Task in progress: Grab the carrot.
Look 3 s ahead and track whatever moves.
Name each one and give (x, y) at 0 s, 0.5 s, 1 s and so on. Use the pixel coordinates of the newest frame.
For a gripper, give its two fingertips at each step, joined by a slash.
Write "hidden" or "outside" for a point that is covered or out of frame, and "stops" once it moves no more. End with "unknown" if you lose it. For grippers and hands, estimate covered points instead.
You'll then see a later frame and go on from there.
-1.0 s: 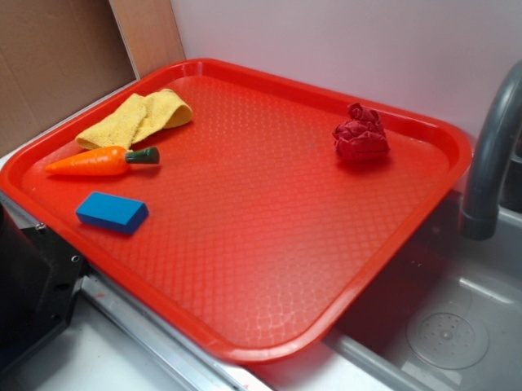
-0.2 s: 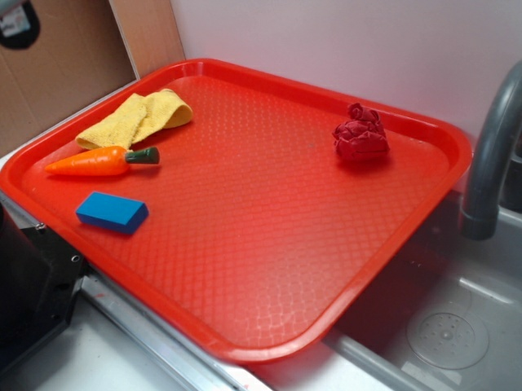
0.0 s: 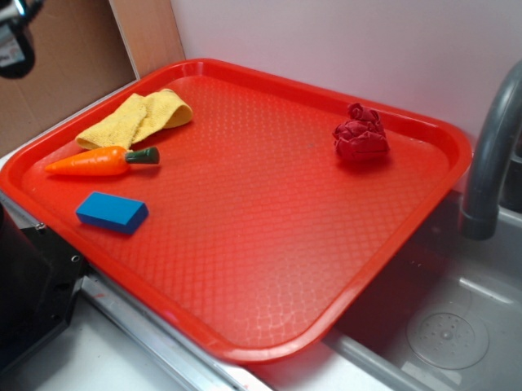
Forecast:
orange toy carrot: (103, 161) (103, 161) (103, 161) (102, 161) (100, 147) (98, 118) (96, 88)
robot's right gripper: (19, 23)/(34, 55) (50, 53)/(54, 93) (93, 94)/(90, 135) (118, 130)/(111, 168) (131, 149)/(120, 181) (130, 151)/(121, 177) (120, 105)/(124, 128)

